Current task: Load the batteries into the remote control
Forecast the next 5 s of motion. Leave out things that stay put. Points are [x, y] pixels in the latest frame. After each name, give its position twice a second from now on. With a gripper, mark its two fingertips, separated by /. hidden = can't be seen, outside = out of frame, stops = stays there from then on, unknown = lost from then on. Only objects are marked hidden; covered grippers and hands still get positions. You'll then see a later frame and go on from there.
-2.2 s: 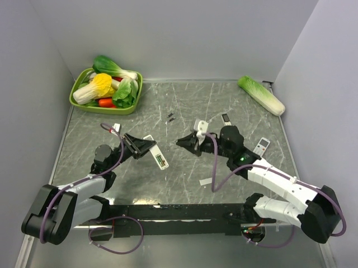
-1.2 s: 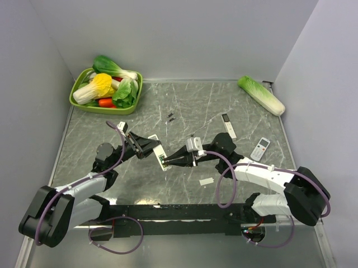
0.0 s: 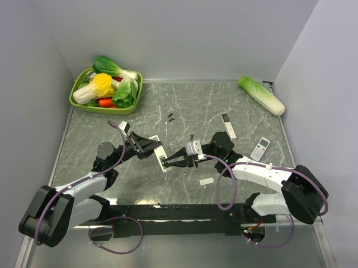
white remote control with open battery compartment: [160, 154] [158, 152] [158, 152] [158, 152] [157, 152] [156, 151] [154, 150] [153, 149] [153, 149] [152, 148] [156, 151]
green battery: [164, 162] [163, 160] [164, 161] [164, 160] [163, 160] [162, 160] [161, 158] [161, 157] [160, 158] [159, 156] [161, 159]
robot's left gripper: [161, 144]/[161, 142] [159, 144]/[159, 141] [159, 145]/[158, 143] [157, 143]/[156, 141] [156, 144]/[156, 142] [155, 141]/[155, 140] [154, 140]/[153, 139] [153, 139]/[152, 138] [151, 140]/[151, 139] [148, 140]/[149, 138] [152, 143]/[154, 141]
robot's right gripper: [163, 164]/[163, 162] [164, 165]/[163, 160] [166, 168]/[164, 158] [168, 172]/[165, 156] [168, 161]/[170, 141] [166, 162]/[171, 152] [164, 160]/[166, 155] [164, 158]/[165, 156] [163, 160]/[165, 157] [164, 154]/[168, 149] [167, 158]/[173, 156]

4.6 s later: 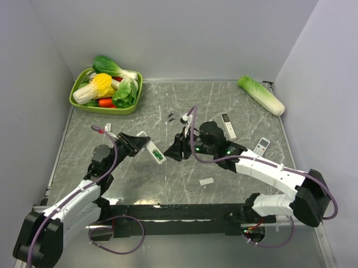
white remote control with open battery compartment: [152, 147] [157, 153] [162, 155] [164, 156] [160, 159] [148, 154] [126, 147] [107, 147] [102, 147] stops
green battery: [158, 155] [162, 160] hidden hidden [163, 175] [163, 175] [163, 175] [163, 175] hidden hidden hidden
robot's left gripper: [148, 139]/[149, 137] [155, 146]/[157, 144] [161, 149]/[164, 148] [161, 148]/[165, 147] [155, 150]/[159, 150] [148, 148]/[152, 148] [123, 139]/[127, 137] [97, 137]/[100, 136] stops
robot's right gripper: [164, 153]/[168, 148] [168, 159]/[174, 157] [165, 164]/[171, 164] [168, 163]/[173, 164] [172, 160]/[176, 161] [170, 165]/[175, 164] [169, 169]/[171, 159] [166, 171]/[163, 163] [165, 176]/[161, 169] [165, 178]/[161, 172] [164, 176]/[163, 173]

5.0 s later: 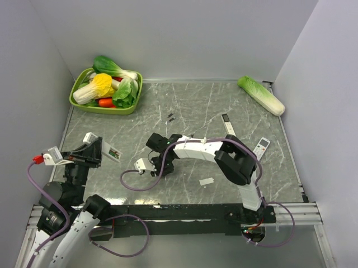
white remote control with open battery compartment: [103, 147] [120, 148] [138, 152] [148, 152] [147, 150] [146, 149] stops
robot's left gripper: [96, 137]/[100, 136] [106, 137]/[110, 136] [134, 141]/[136, 141] [145, 142]/[146, 142] [143, 139]/[144, 139] stops
robot's right gripper: [164, 176]/[163, 173] [172, 180]/[172, 180] [179, 171]/[179, 171] [180, 165]/[180, 165] [170, 162]/[170, 162] [162, 159]/[162, 159] [161, 159]/[161, 159] [160, 157]/[160, 157] stops

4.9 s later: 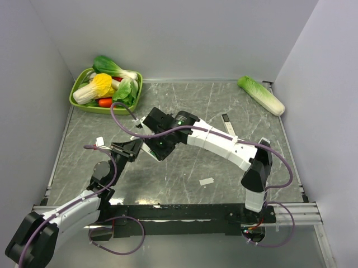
white remote control with open battery compartment: [145, 147] [145, 147] [149, 149] [153, 153] [156, 158] stops
green battery: [154, 153] hidden [159, 156] [161, 160] [163, 165] stops
robot's left gripper: [143, 139]/[143, 137] [143, 139]/[143, 137] [147, 139]/[146, 138] [150, 145]/[150, 143] [154, 149]/[153, 147] stops
robot's right gripper: [159, 159]/[162, 156] [155, 163]/[163, 154] [165, 159]/[173, 145] [173, 165]/[175, 152] [168, 168]/[167, 161] [168, 171]/[166, 166] [167, 173]/[165, 166] [167, 174]/[165, 167] [166, 173]/[164, 166] stops

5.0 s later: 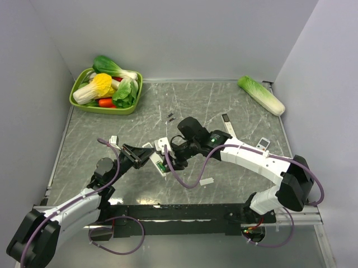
white remote control with open battery compartment: [156, 159] [153, 158] [152, 158] [151, 158] [151, 156] [151, 153] [151, 152] [151, 153] [151, 153] [151, 154] [150, 157]
green battery: [162, 166] [160, 165] [159, 164] [159, 164] [159, 163] [159, 160] [159, 159] [159, 160] [158, 160] [158, 161] [157, 164]
robot's left gripper: [155, 150]/[155, 148] [153, 149]/[153, 147] [150, 149]/[150, 147] [148, 149]/[148, 147] [148, 149]/[149, 147] [148, 144]/[148, 142] [148, 143]/[148, 142] [148, 143]/[148, 142] [148, 143]/[148, 142] stops
robot's right gripper: [165, 171]/[163, 165] [164, 169]/[163, 165] [163, 168]/[162, 166] [162, 167]/[162, 165] [163, 168]/[163, 164] [168, 158]/[172, 146] [164, 163]/[168, 156] [161, 160]/[163, 156] [161, 162]/[161, 162] [159, 164]/[161, 161] [175, 150]/[187, 141]

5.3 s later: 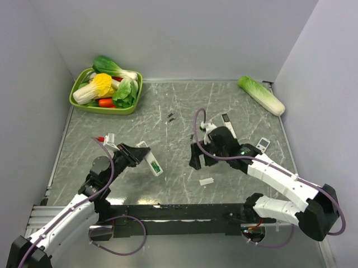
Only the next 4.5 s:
white battery cover: [206, 181] [206, 181] hidden hidden [225, 157] [220, 161] [215, 165] [212, 167] [212, 167] [205, 171]
robot's right gripper: [190, 164]/[205, 158] [200, 183]/[207, 180] [198, 183]/[199, 182] [199, 177]/[206, 175] [213, 152]/[229, 153] [212, 155]/[228, 156] [202, 164]/[217, 164] [204, 162]/[220, 161] [203, 167]/[218, 166] [196, 176]/[211, 173]

